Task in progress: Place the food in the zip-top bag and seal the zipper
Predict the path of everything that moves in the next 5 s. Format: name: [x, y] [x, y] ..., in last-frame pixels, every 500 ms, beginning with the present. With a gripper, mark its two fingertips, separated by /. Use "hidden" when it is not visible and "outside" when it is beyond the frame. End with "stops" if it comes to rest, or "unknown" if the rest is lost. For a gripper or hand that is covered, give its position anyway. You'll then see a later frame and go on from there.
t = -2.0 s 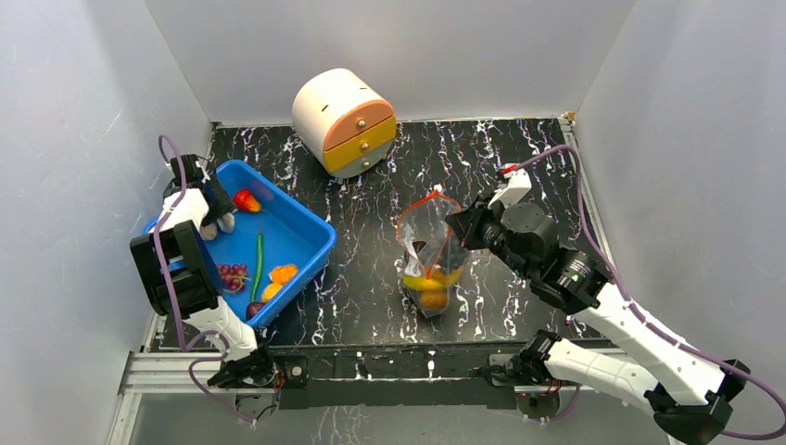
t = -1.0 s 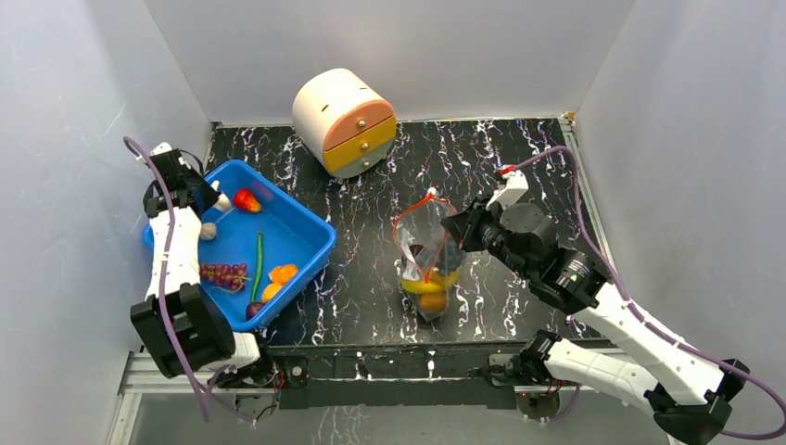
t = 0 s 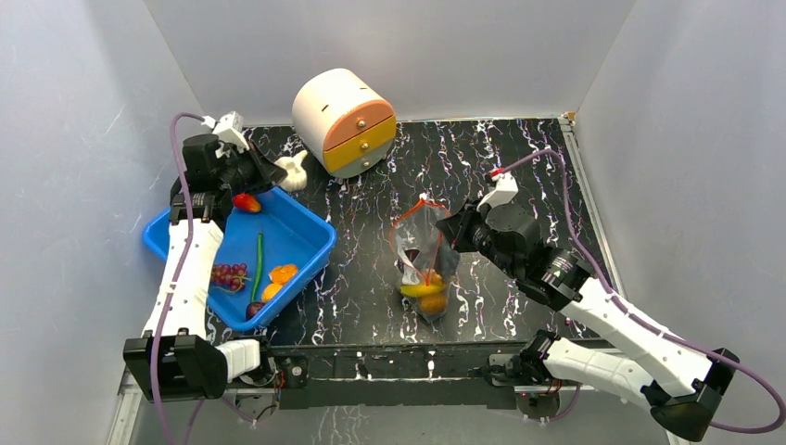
large white garlic bulb: [291, 173] [344, 189] [383, 213] [390, 229] [394, 235] [397, 244] [397, 262] [397, 276] [395, 307] stops
clear zip-top bag with orange zipper: [425, 259] [420, 259] [419, 259] [421, 260] [415, 261] [411, 262] [410, 268] [411, 280] [414, 302] stops
robot's left gripper: [287, 172]/[287, 172] [340, 189]/[340, 189] [373, 211]/[373, 211] [384, 230]/[384, 230] [391, 233]/[391, 233] [395, 235]/[404, 235] [375, 213]/[383, 227] [365, 237]/[366, 261] [373, 251]/[371, 274] [371, 265]/[366, 288] [372, 275]/[371, 281]
robot's right gripper: [439, 223]/[439, 223] [428, 223]/[428, 223] [424, 223]/[424, 223] [419, 222]/[419, 222] [411, 222]/[411, 222] [408, 226]/[408, 226] [416, 231]/[416, 231] [413, 250]/[413, 250] [408, 267]/[408, 267] stops

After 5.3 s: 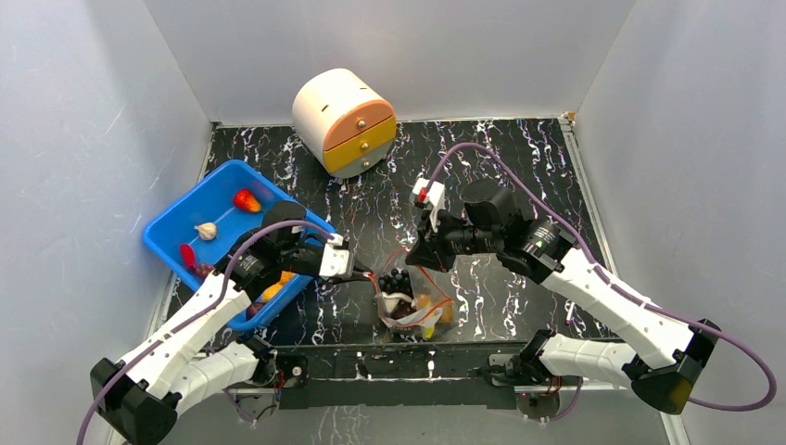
large white garlic bulb: [394, 301] [400, 283] [384, 262] [386, 267] [387, 271] [388, 273] stops
clear zip-top bag with orange zipper: [413, 296] [419, 289] [408, 267] [409, 270] [404, 278] [400, 283] stops
robot's left gripper: [373, 277]/[373, 278] [380, 255]/[380, 255] [384, 235]/[384, 236] [383, 243]/[383, 244] [380, 246]/[380, 250] [376, 253]/[377, 266] stops
robot's right gripper: [406, 259]/[406, 259] [402, 249]/[418, 226] [391, 247]/[406, 215] [384, 252]/[391, 215] [383, 246]/[383, 246] [391, 251]/[391, 251] [389, 254]/[389, 250] [379, 258]/[381, 244] [378, 255]/[378, 254] [384, 257]/[384, 257] [392, 258]/[392, 257]

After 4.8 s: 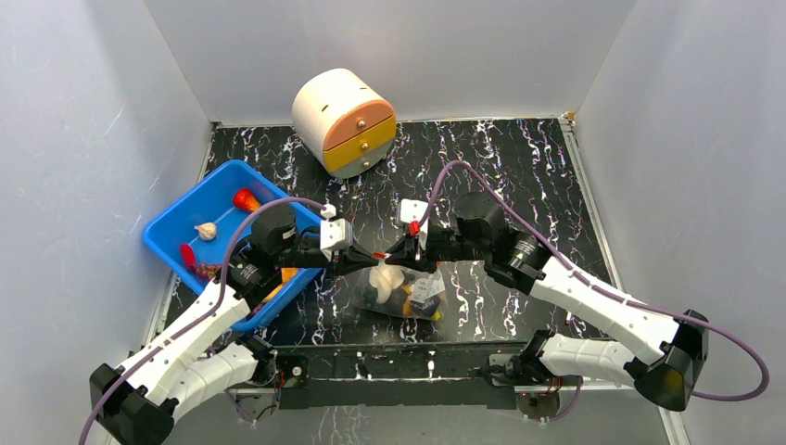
large white garlic bulb: [386, 279] [387, 278] [387, 276] [388, 274] [394, 268] [401, 255] [393, 246] [396, 243] [384, 246] [383, 248] [404, 241]
clear zip-top bag with orange zipper: [400, 289] [400, 289] [402, 287] [404, 286] [412, 282] [420, 270] [411, 255] [413, 253] [401, 256] [398, 256] [420, 236]
robot's left gripper: [379, 262]/[379, 262] [379, 250]/[380, 265] [384, 253]/[384, 266] [384, 257]/[384, 257] [379, 245]/[379, 245] [378, 231]/[378, 231] [360, 206]/[360, 206] [358, 202]/[358, 202] [357, 202]/[357, 202] [346, 186]/[357, 201] [333, 176]/[357, 200]
robot's right gripper: [386, 257]/[386, 257] [393, 259]/[394, 259] [388, 263]/[388, 263] [387, 258]/[387, 258] [401, 254]/[401, 253] [419, 250]/[420, 249] [445, 248]/[445, 247] [469, 244]/[469, 244] [459, 251]/[459, 250] [448, 255]/[449, 255] [467, 220]/[468, 220]

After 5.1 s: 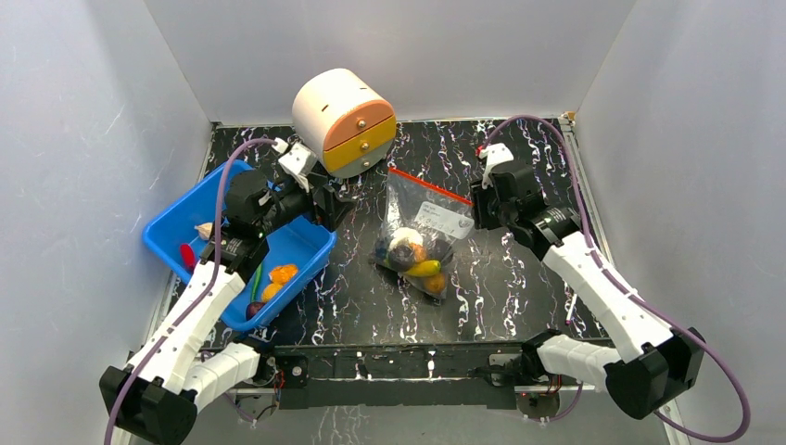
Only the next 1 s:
robot's left gripper: [329, 180]/[356, 201] [315, 192]/[346, 199] [311, 194]/[340, 200]
robot's right gripper: [473, 213]/[482, 211] [466, 200]/[505, 198] [476, 192]/[511, 201]

